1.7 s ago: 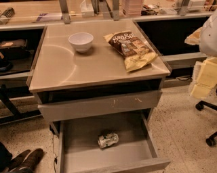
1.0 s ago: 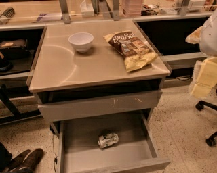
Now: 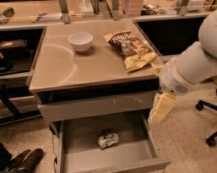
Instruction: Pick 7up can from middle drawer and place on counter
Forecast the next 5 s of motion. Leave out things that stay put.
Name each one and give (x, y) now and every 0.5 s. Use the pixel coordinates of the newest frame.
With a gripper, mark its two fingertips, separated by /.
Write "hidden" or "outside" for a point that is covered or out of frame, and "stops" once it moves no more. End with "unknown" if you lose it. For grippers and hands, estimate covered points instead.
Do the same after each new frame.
robot gripper with yellow fingers: (153, 123)/(152, 69) (147, 128)/(144, 78) (139, 134)/(138, 86) (130, 140)/(131, 95) (126, 145)/(128, 102) (123, 147)/(126, 106) (120, 153)/(123, 116) (118, 158)/(120, 124) (116, 157)/(118, 124) (113, 151)/(116, 121) (111, 152)/(113, 121)

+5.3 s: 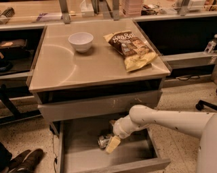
7up can: (108, 140) (108, 140) (108, 140) (108, 140) (108, 140) (108, 140) (108, 140) (108, 141) (106, 144) stops
robot gripper with yellow fingers: (107, 153)/(110, 122) (108, 153)/(110, 122) (106, 153)/(107, 122) (108, 155)/(108, 124) (111, 157)/(110, 126) (111, 155)/(111, 125) (111, 156)/(110, 126) (108, 152)/(108, 131) (105, 148)/(106, 136) stops

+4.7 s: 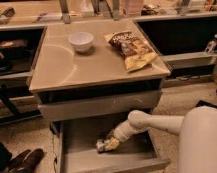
7up can: (107, 145) (107, 144) (108, 144) (107, 141) (107, 137) (107, 131) (105, 117) (103, 103) (99, 90) (94, 78) (86, 69)
robot gripper with yellow fingers: (105, 149)/(106, 138) (106, 149)/(107, 138) (106, 149)/(108, 138) (104, 147)/(107, 135) (104, 143)/(107, 130) (104, 136)/(107, 124) (102, 122)/(105, 109) (99, 109)/(102, 96) (96, 97)/(99, 83) (91, 85)/(94, 71) (85, 75)/(87, 62)

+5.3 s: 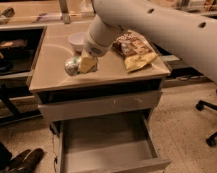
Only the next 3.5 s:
7up can: (82, 65) (74, 63) (68, 63) (65, 64) (64, 65) (65, 64) (65, 64) (65, 62)
robot gripper with yellow fingers: (80, 72)/(82, 58) (73, 69)/(75, 56) (67, 69)/(70, 56) (65, 69)/(67, 57) (64, 69)/(66, 58) (65, 69)/(67, 57) (65, 69)/(67, 57) (65, 67)/(67, 55)

